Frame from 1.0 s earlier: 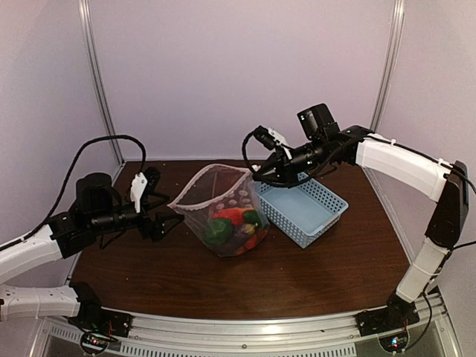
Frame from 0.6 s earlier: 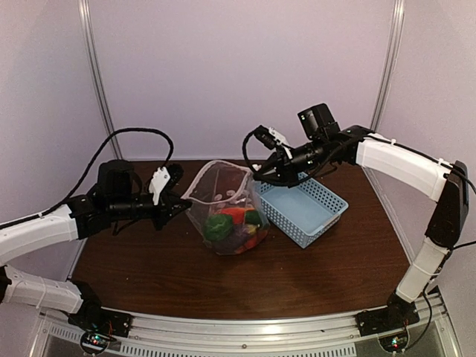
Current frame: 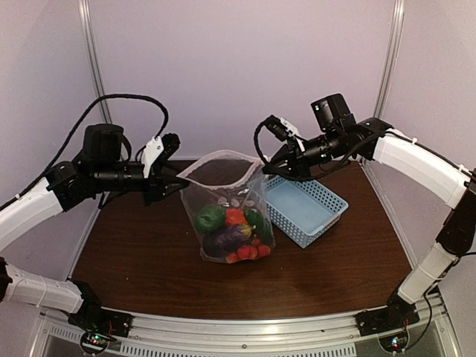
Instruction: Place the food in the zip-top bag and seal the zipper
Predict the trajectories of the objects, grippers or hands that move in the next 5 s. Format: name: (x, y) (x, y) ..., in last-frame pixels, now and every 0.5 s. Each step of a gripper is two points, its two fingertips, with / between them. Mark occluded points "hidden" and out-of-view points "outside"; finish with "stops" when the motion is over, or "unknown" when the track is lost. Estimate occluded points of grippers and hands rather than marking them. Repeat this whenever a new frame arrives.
clear zip-top bag of vegetables: (227, 206) (234, 216) stops
robot's left gripper: (185, 174)/(189, 184) (213, 148)/(224, 171) (251, 135)/(260, 146) (259, 155)/(265, 164) (264, 160)/(268, 166) (267, 163)/(268, 165) (267, 165)/(268, 167) (267, 166)/(268, 167) (267, 166)/(268, 168) (267, 165)/(270, 171) (268, 169)/(269, 170)

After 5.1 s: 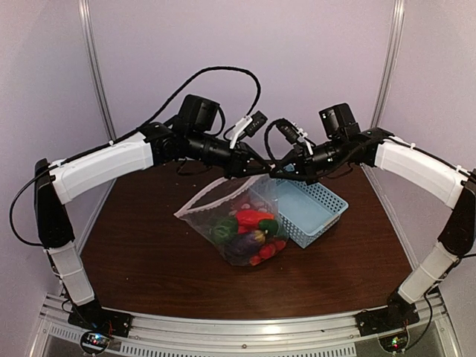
clear zip-top bag of vegetables: (237, 218) (248, 214) (251, 211) (254, 209) (255, 208) (256, 208) (251, 205) (238, 200) (221, 204) (227, 225) (228, 227)
robot's left gripper: (268, 169)/(269, 170) (259, 174)/(260, 175) (239, 179)/(240, 180) (225, 184)/(226, 186) (216, 186)/(217, 187) (210, 186)/(211, 188) (204, 188)/(205, 189) (189, 153)/(190, 154) (183, 208)/(184, 209) (184, 235)/(188, 241) (152, 162)/(175, 176)
robot's right gripper: (271, 174)/(271, 174) (285, 168)/(285, 168) (291, 165)/(291, 165) (294, 163)/(294, 163) (296, 163)/(296, 163) (297, 162)/(297, 162) (293, 162)/(293, 162) (253, 135)/(253, 135) (259, 197)/(259, 196) (277, 244)/(275, 237) (309, 171)/(318, 152)

